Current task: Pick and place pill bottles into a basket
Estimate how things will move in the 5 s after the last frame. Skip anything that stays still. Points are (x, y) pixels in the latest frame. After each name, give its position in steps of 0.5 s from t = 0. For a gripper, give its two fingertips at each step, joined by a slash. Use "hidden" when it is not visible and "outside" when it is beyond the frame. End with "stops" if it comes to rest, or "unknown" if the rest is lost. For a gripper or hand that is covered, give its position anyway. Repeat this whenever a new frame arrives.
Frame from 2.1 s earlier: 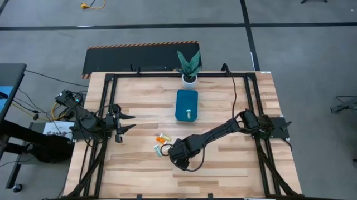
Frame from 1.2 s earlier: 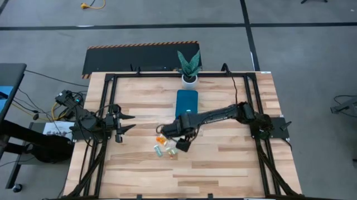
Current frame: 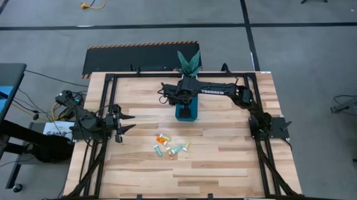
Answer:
robot's right gripper: (184, 111)/(185, 100) (187, 112)/(187, 102) (184, 113)/(184, 103) (184, 115)/(184, 105) (184, 115)/(184, 106) (184, 115)/(184, 106) (184, 115)/(184, 105) (183, 116)/(183, 103) (186, 115)/(186, 102) (185, 120)/(189, 107) (179, 143)/(187, 130)

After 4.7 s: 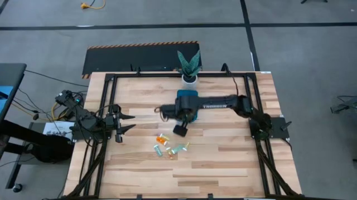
robot's right gripper: (184, 129)/(190, 116) (180, 150)/(188, 137) stops

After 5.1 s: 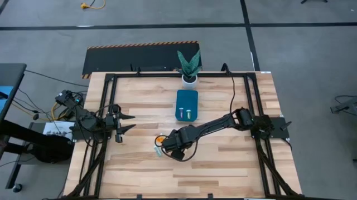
robot's right gripper: (181, 151)/(188, 138) (184, 152)/(191, 139) (182, 152)/(190, 139) (183, 153)/(190, 141) (182, 153)/(189, 140) (182, 153)/(189, 141) (183, 152)/(189, 141) (183, 151)/(188, 142) (185, 149)/(190, 140) (184, 129)/(188, 119) (184, 106)/(187, 96)

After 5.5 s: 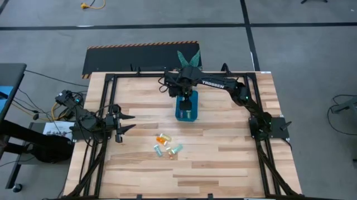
robot's right gripper: (184, 105)/(184, 95) (184, 108)/(184, 99) (186, 110)/(186, 101) (185, 113)/(185, 104) (184, 116)/(184, 106) (185, 115)/(184, 104) (186, 114)/(186, 103) (186, 115)/(187, 103) (176, 129)/(173, 117) (168, 138)/(166, 125) (175, 138)/(178, 127)

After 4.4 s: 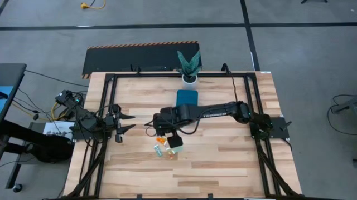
robot's right gripper: (168, 138)/(164, 125) (176, 138)/(177, 126) (173, 140)/(180, 131) (174, 150)/(181, 141) (173, 151)/(183, 142) (173, 154)/(183, 144) (173, 161)/(182, 150) (175, 163)/(184, 152) (179, 159)/(189, 148) (172, 153)/(182, 142) (172, 150)/(183, 140)

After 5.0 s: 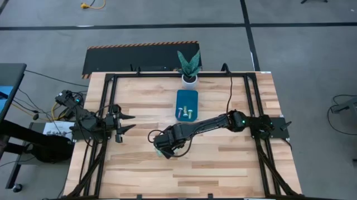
robot's right gripper: (172, 150)/(183, 140) (171, 150)/(182, 140) (171, 152)/(182, 142) (171, 153)/(182, 142) (171, 153)/(181, 142) (172, 153)/(182, 142) (172, 153)/(182, 142) (173, 155)/(183, 145) (173, 154)/(182, 145) (178, 149)/(185, 142) (185, 121)/(191, 113)

